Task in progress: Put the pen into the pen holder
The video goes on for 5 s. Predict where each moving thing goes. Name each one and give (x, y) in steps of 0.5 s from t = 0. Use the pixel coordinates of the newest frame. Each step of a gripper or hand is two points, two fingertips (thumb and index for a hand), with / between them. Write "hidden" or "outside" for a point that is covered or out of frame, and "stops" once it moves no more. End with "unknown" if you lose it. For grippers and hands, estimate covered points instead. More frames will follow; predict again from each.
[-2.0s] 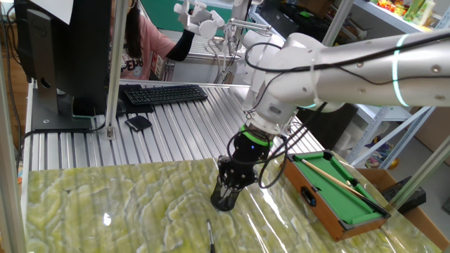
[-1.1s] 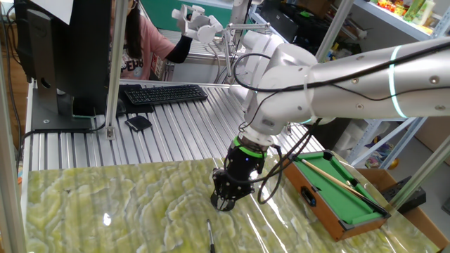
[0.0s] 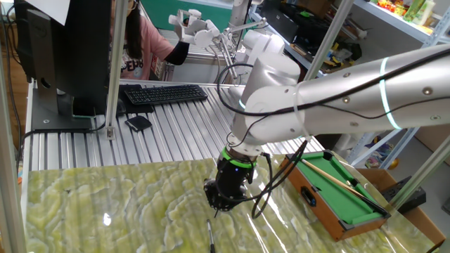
operator's hand: (179, 21)/(188, 20) (178, 24)/(186, 23) (177, 26)/(186, 25) (177, 26)/(186, 25) (177, 25)/(186, 24) (178, 23)/(187, 22) (179, 22)/(187, 20) (182, 16)/(191, 14) (184, 13)/(192, 11) stops
gripper: (213, 218)/(213, 218) (213, 222)/(213, 222) (209, 228)/(209, 228) stops

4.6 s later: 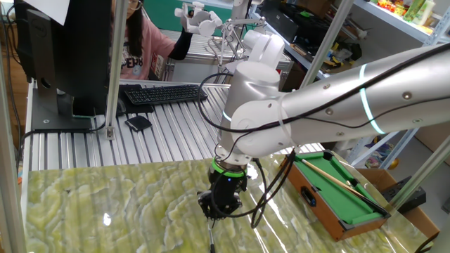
operator's hand: (184, 13)/(193, 11) (185, 13)/(193, 12) (185, 14)/(193, 13) (185, 16)/(193, 14) (184, 18)/(193, 16) (184, 18)/(193, 17) (184, 18)/(193, 17) (184, 18)/(193, 17) (181, 18)/(189, 17) (173, 17)/(182, 15) (168, 14)/(176, 12)
gripper: (210, 228)/(210, 228) (210, 229)/(210, 229) (213, 233)/(213, 233) (209, 240)/(215, 240) stops

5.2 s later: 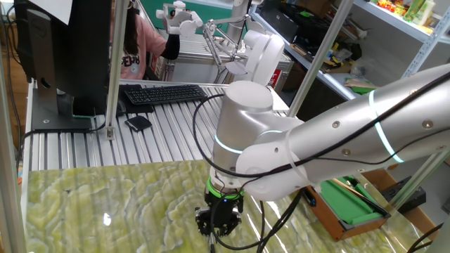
operator's hand: (166, 13)/(174, 12) (166, 13)/(174, 12) (168, 13)/(176, 12) (171, 16)/(179, 14) (171, 17)/(179, 16) (169, 18)/(178, 17) (169, 19)/(177, 18) (168, 21)/(176, 19) stops
gripper: (207, 242)/(214, 242) (207, 242)/(213, 242) (211, 242)/(218, 242) (219, 251)/(229, 251) (216, 252)/(223, 252) (212, 252)/(219, 252) (212, 252)/(219, 252) outside outside outside outside

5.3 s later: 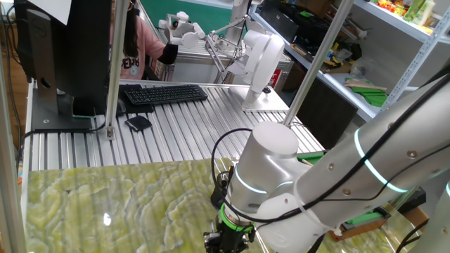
black and silver pen: (213, 238) (214, 238) (220, 236) (226, 234) (231, 233) (235, 228) (240, 216) (243, 207) (247, 201) (246, 199) (243, 197)
operator's hand: (169, 24)/(176, 22) (169, 24)/(177, 22) (171, 21)/(179, 19) (173, 17)/(181, 15) (174, 14)/(182, 12) (176, 9)/(183, 8) (178, 4)/(186, 3) (179, 2)/(187, 1) stops
gripper: outside outside outside outside outside (232, 242)/(235, 242) (238, 230)/(241, 230) (240, 222)/(243, 222) (243, 215)/(247, 216) stops

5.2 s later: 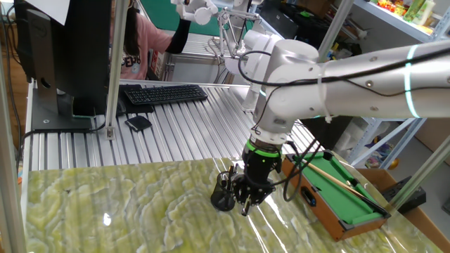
operator's hand: (181, 1)/(188, 1) (181, 1)/(189, 1) (181, 2)/(188, 1) (181, 2)/(189, 0) (181, 1)/(189, 0) (180, 1)/(187, 1) (176, 3)/(183, 2) (172, 5)/(180, 4) (168, 9)/(176, 8) (166, 11)/(174, 10) (168, 8)/(176, 7)

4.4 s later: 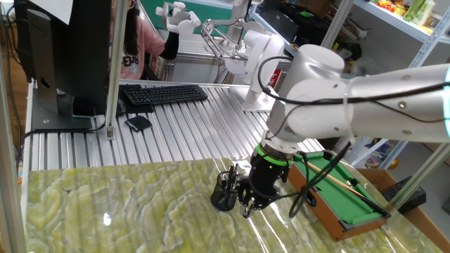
black and silver pen: (244, 199) (248, 197) (250, 196) (253, 194) (256, 192) stops
operator's hand: (165, 12)/(173, 11) (168, 9)/(176, 7) (170, 7)/(177, 5) (171, 6)/(178, 4) (171, 4)/(179, 3) (172, 5)/(179, 4) (172, 7)/(179, 5) (171, 10)/(179, 8) (169, 14)/(177, 13) (172, 20)/(180, 19) (172, 20)/(180, 19)
gripper: (242, 214)/(245, 215) (243, 213)/(246, 214) (251, 210)/(255, 211) (256, 206)/(260, 207) stops

